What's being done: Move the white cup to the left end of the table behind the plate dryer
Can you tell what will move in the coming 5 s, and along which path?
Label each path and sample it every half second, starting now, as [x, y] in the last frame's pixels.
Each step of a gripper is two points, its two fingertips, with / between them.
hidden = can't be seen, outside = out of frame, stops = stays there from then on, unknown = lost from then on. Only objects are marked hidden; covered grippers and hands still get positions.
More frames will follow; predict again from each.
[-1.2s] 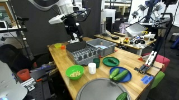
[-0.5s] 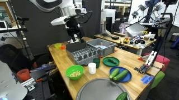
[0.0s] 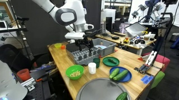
white cup: [92, 68] [92, 68] [92, 68] [92, 68] [92, 68] [93, 68] [96, 68] [94, 64] [88, 57] [83, 51] [74, 50]
gripper: [91, 52]/[81, 51] [92, 54]/[83, 52] [92, 57]/[83, 55] [94, 68]/[85, 65] [97, 71]/[87, 69] [97, 73]/[91, 71] [96, 73]/[94, 73] [95, 73]/[94, 73] [92, 67]/[91, 66] [82, 55]/[81, 55] [71, 54]/[70, 54]

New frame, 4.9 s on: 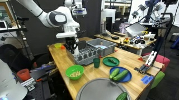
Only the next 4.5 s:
white cup: [75, 50] [70, 52] [69, 52] [64, 56] [66, 60] [66, 61] [66, 62] stops
gripper: [74, 53]/[73, 53] [69, 55]/[68, 55] [68, 56]/[67, 56] [63, 59]/[62, 59] [66, 61]/[65, 61] [67, 63]/[67, 63] [68, 63]/[65, 63] [71, 61]/[63, 61] [68, 59]/[59, 58] [66, 57]/[57, 55]

